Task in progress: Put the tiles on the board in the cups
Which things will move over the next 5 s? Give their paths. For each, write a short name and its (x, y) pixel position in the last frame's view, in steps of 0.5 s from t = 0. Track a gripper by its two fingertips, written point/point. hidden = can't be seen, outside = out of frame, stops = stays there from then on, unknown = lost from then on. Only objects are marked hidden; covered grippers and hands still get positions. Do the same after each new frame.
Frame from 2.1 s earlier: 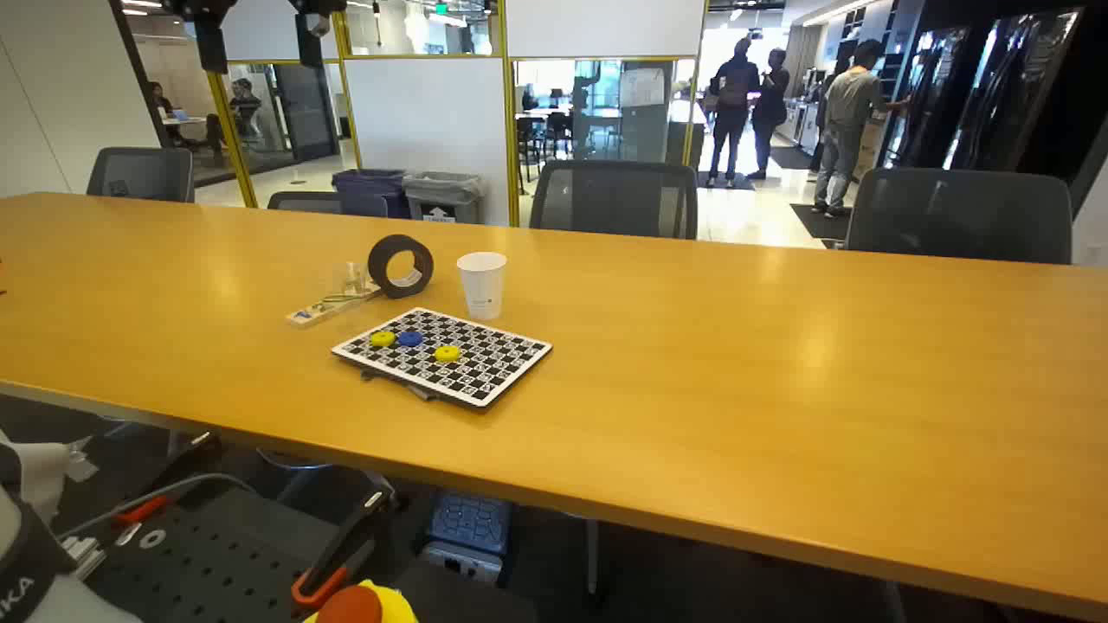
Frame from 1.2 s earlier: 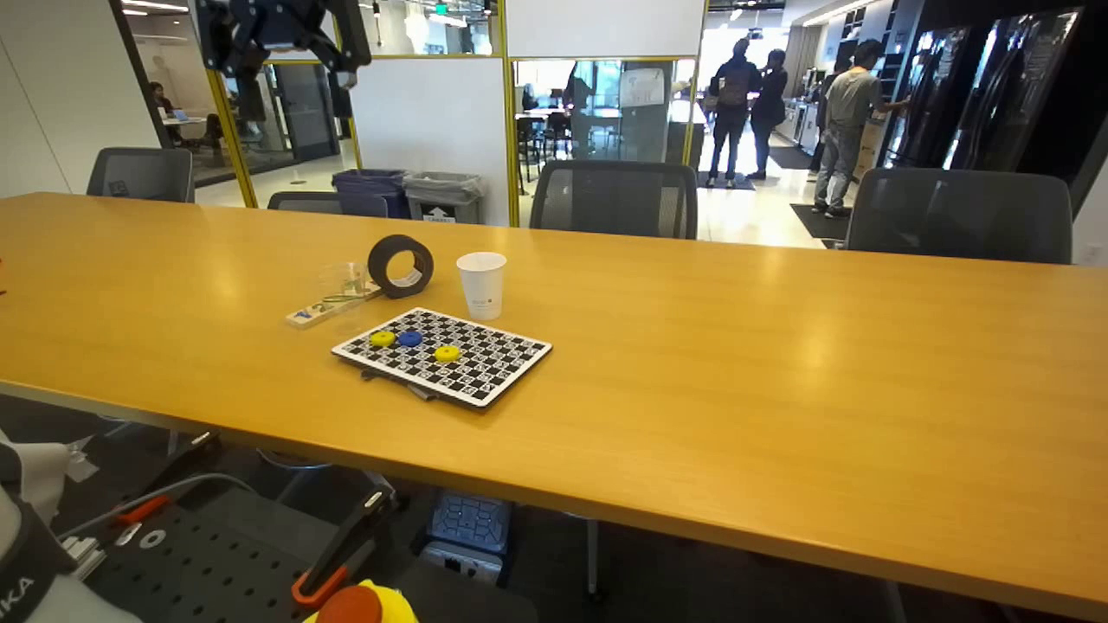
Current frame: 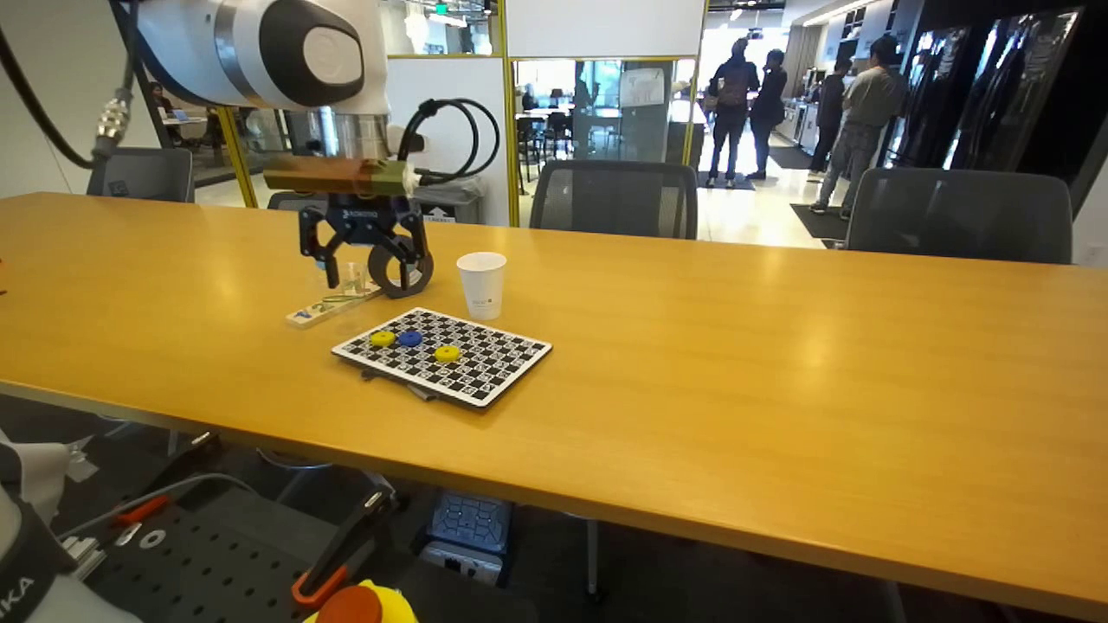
yellow round tile: (447, 353) (447, 353) (447, 353) (447, 353) (447, 353) (449, 353) (435, 338) (392, 301) (350, 264) (319, 243) (318, 252)
gripper: (404, 288)/(338, 287) (431, 321)/(371, 317) (452, 340)/(395, 335) (463, 351)/(408, 345) (474, 353)/(420, 347) (472, 357)/(428, 351) (466, 352)/(442, 349) (441, 327)/(418, 325) (370, 264)/(347, 262) (330, 241)/(306, 238) (333, 255)/(310, 252)

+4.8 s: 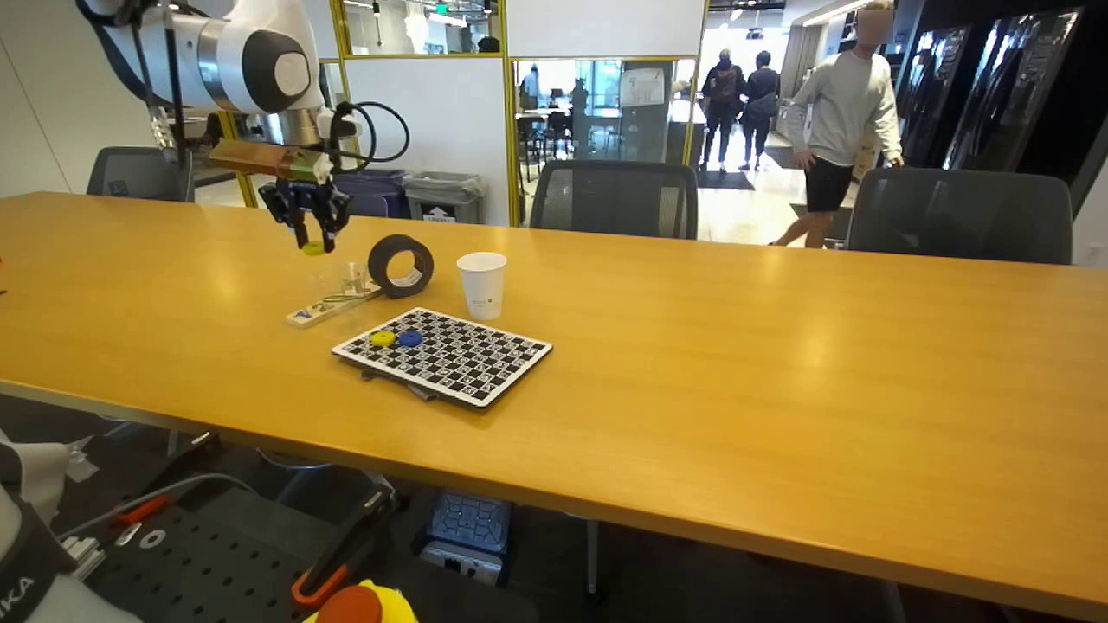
yellow round tile: (313, 247) (325, 259) (334, 282) (343, 305) (351, 325) stops
gripper: (330, 249)/(307, 246) (340, 261)/(318, 258) (360, 263)/(320, 256) (354, 250)/(312, 237) (338, 268)/(313, 247) (348, 296)/(345, 271) (379, 324)/(391, 297) (395, 338)/(409, 314) (393, 339)/(406, 317) (396, 346)/(409, 323) (399, 348)/(411, 327)

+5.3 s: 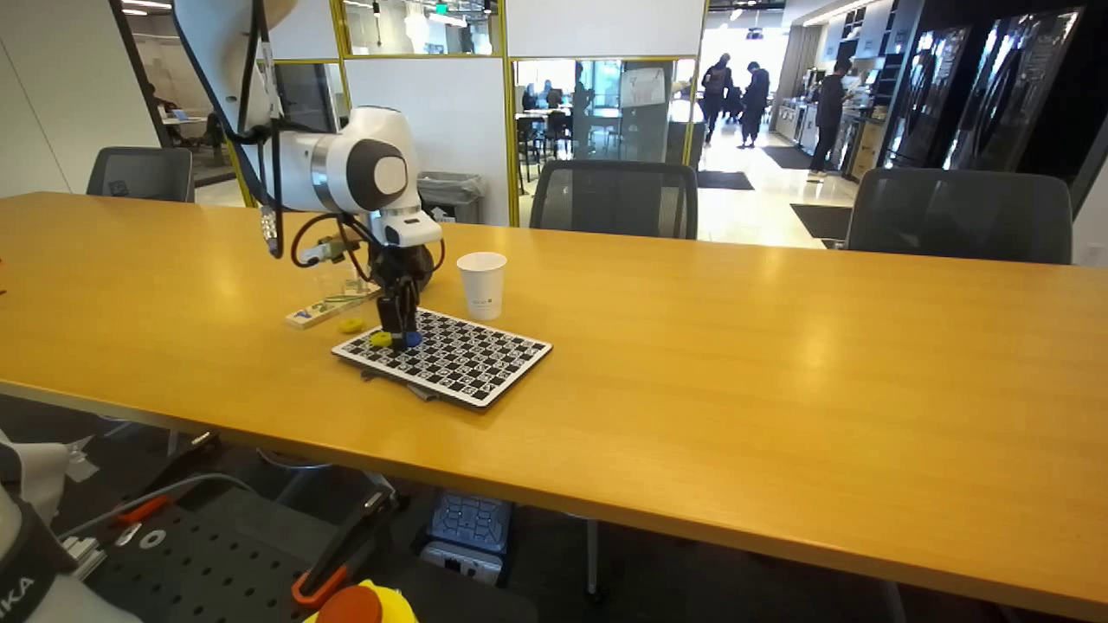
blue round tile: (409, 339) (412, 339) (428, 290) (445, 241) hidden hidden hidden hidden hidden hidden hidden
gripper: (402, 349)/(410, 334) (406, 346)/(412, 335) (432, 302)/(436, 292) (442, 247)/(442, 237) (457, 246)/(454, 236) (477, 258)/(473, 248) (472, 252)/(461, 234) (394, 249)/(379, 234) (347, 278)/(313, 270) (364, 298)/(322, 290) (385, 320)/(340, 311)

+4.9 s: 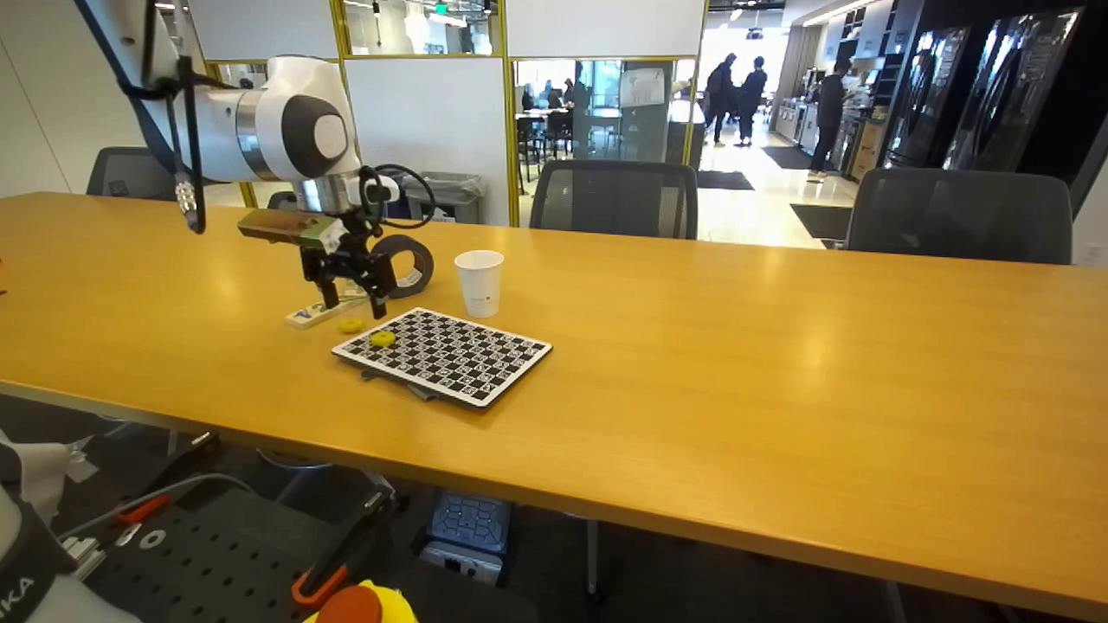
yellow round tile: (381, 339) (381, 339) (381, 339) (381, 339) (381, 339) (381, 339) (382, 339) (387, 329) (386, 295) (351, 246) (322, 244)
gripper: (379, 315)/(335, 306) (401, 328)/(357, 318) (407, 335)/(362, 325) (404, 339)/(360, 329) (403, 341)/(360, 330) (405, 342)/(362, 331) (403, 342)/(367, 333) (399, 342)/(380, 337) (405, 296)/(389, 291) (355, 244)/(338, 239) (332, 250)/(315, 243)

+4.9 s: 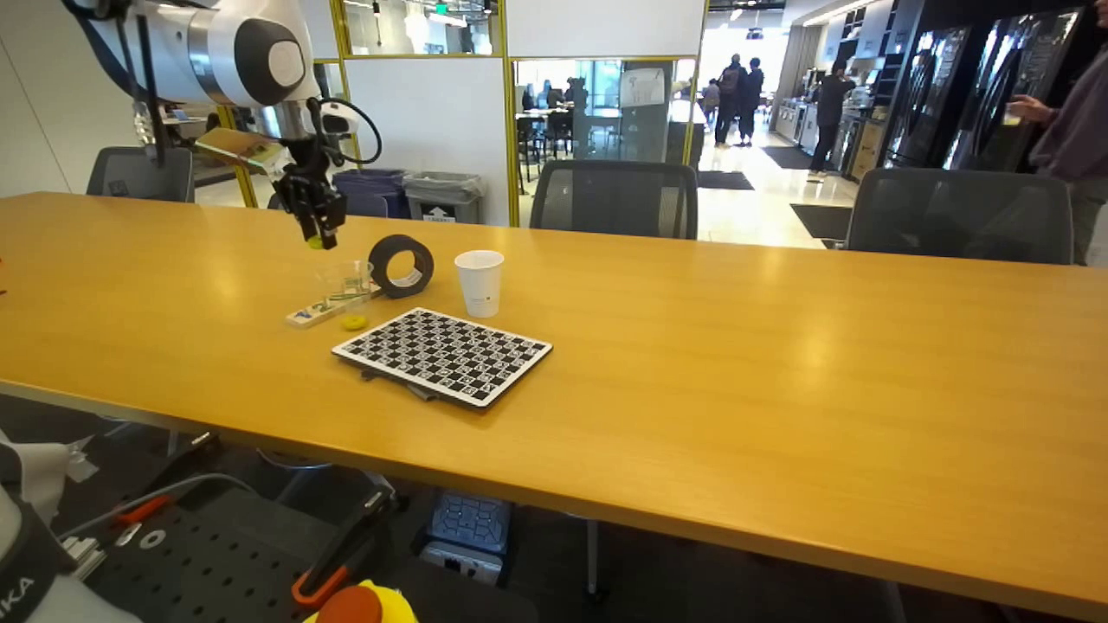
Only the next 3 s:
yellow round tile: (319, 241) (330, 255) (346, 296) (353, 314) stops
gripper: (331, 246)/(314, 240) (342, 260)/(326, 254) (352, 269)/(329, 258) (333, 231)/(296, 218) (256, 173)/(211, 169) (202, 108)/(135, 122) (128, 42)/(52, 49)

